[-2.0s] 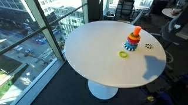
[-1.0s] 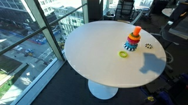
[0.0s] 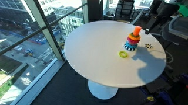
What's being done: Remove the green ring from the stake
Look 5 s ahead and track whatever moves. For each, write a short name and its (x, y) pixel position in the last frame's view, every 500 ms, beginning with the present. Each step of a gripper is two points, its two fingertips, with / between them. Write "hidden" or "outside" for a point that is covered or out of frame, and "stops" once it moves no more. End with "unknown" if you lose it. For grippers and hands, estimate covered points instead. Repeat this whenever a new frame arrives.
dark green ring: (135, 35) (135, 35) (135, 35) (135, 35) (135, 35) (135, 35) (135, 35) (135, 35) (135, 32) (135, 27) (136, 23)
gripper: (155, 31)/(147, 34) (154, 31)/(145, 34) (148, 33)/(139, 35) (144, 34)/(135, 36) (142, 33)/(134, 35) (142, 33)/(133, 35) (140, 34)/(131, 35) (140, 35)/(131, 36) (138, 35)/(132, 36) (139, 32)/(132, 32) (140, 24)/(133, 25)

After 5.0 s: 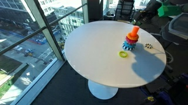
dark green ring: (136, 23) (141, 19) (148, 22) (150, 31) (150, 38) (149, 42) (147, 45) stops
gripper: (140, 24)/(133, 25) (145, 20)/(138, 20) (153, 23)/(145, 22) (153, 32)/(146, 32) (153, 40)/(146, 39) (152, 43)/(145, 42) (153, 43)/(144, 43) (153, 43)/(143, 43) (156, 42)/(146, 42) (160, 35)/(149, 36) (167, 26)/(156, 28)

